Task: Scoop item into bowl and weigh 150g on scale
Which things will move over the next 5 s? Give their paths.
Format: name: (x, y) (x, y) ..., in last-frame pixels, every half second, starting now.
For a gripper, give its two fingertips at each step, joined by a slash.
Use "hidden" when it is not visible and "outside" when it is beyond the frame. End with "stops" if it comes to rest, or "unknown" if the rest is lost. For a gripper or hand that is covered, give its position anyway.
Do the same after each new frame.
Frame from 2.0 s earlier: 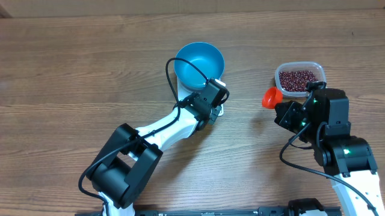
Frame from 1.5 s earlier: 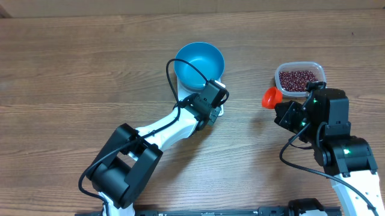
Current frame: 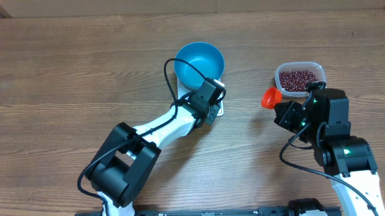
robot's left gripper: (206, 105)/(206, 105) (206, 105)/(206, 105) (206, 105)/(206, 105) (206, 105)/(206, 105) (205, 104)/(206, 104) (203, 107)/(203, 107) (183, 99)/(208, 113) (172, 100)/(202, 115) (163, 107)/(194, 123) (165, 106)/(196, 121) (168, 107)/(197, 122)

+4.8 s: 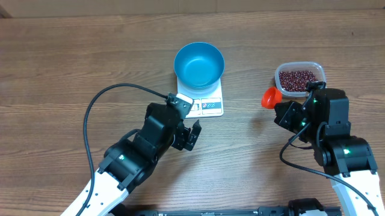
red measuring scoop: (274, 100) (274, 100) (274, 99) (276, 98) (291, 86) (304, 76) hidden (321, 37) (326, 48) (327, 60) (321, 68)
robot's right gripper: (277, 108)/(277, 108) (277, 108)/(277, 108) (277, 108)/(277, 108) (277, 108)/(277, 108) (294, 93)/(294, 93) (307, 87)/(307, 87) (306, 88)/(306, 88) (306, 65)/(306, 65) (342, 48)/(342, 48) (328, 63)/(328, 63) (325, 67)/(325, 67)

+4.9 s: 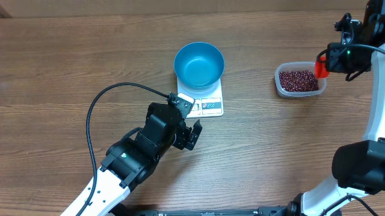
red measuring scoop: (324, 67) (311, 73) (313, 78) (311, 80) (310, 82) (306, 82) (304, 82) (302, 82) stops
robot's right gripper: (327, 67)/(327, 67) (315, 73)/(315, 73) (315, 78)/(315, 78) (313, 80)/(313, 80) (309, 82)/(309, 82) (304, 84)/(304, 84) (301, 84)/(301, 84) (300, 89)/(300, 89) (301, 89)/(301, 89) (302, 90)/(302, 90) (299, 91)/(299, 91)

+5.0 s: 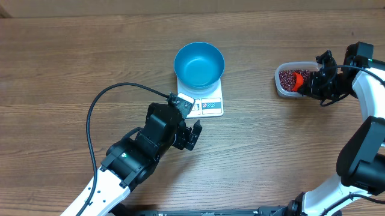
red measuring scoop: (300, 83) (300, 83) (299, 83) (299, 83) (302, 81) (304, 79) (306, 79) (308, 78) (303, 77) (293, 77) (264, 73)
robot's right gripper: (299, 91)/(299, 91) (299, 91)/(299, 91) (302, 90)/(302, 90) (301, 91)/(301, 91) (305, 90)/(305, 90) (311, 88)/(311, 88) (309, 87)/(309, 87) (314, 88)/(314, 88) (313, 89)/(313, 89) (302, 89)/(302, 89) (274, 85)/(274, 85)

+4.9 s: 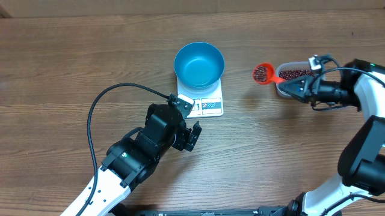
red measuring scoop: (267, 75) (242, 62) (226, 62) (212, 61) (208, 60) (207, 56) (213, 53) (235, 43) (307, 42) hidden hidden
robot's right gripper: (278, 86)/(278, 86) (255, 72)/(255, 72) (237, 72)/(237, 72) (225, 71)/(225, 71) (224, 69)/(224, 69) (224, 63)/(224, 63) (226, 62)/(226, 62) (249, 55)/(249, 55) (311, 59)/(311, 59) (316, 78)/(316, 78) (312, 81)/(312, 81)

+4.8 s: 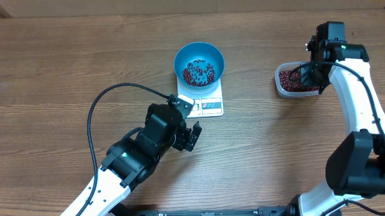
robot's right gripper: (313, 80)/(313, 80) (310, 87)/(310, 87) (299, 91)/(299, 91) (291, 90)/(291, 90) (292, 91)/(292, 91) (292, 92)/(292, 92) (295, 92)/(295, 92) (295, 91)/(295, 91) (299, 92)/(299, 92) (296, 92)/(296, 92) (300, 92)/(300, 92)

